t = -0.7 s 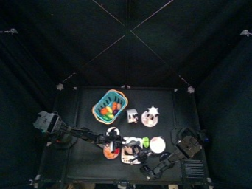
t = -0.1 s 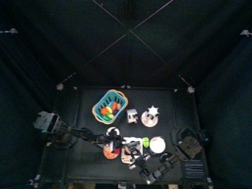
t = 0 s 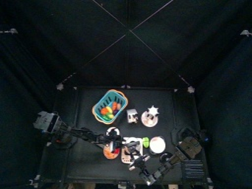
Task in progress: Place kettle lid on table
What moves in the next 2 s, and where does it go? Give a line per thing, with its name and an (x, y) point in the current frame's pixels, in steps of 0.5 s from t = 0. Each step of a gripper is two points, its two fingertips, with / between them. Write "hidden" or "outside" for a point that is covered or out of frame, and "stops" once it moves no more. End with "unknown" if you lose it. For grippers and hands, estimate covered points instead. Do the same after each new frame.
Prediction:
small transparent kettle lid: (132, 152) (138, 156) (145, 161) (149, 162) (148, 161)
robot's left gripper: (126, 140)/(126, 147) (125, 139)/(125, 147) (122, 138)/(122, 146) (120, 137)/(119, 145) (119, 137)/(119, 145)
robot's right gripper: (130, 152)/(135, 149) (133, 157)/(138, 154) (142, 165)/(146, 161) (146, 165)/(150, 161) (145, 164)/(150, 159)

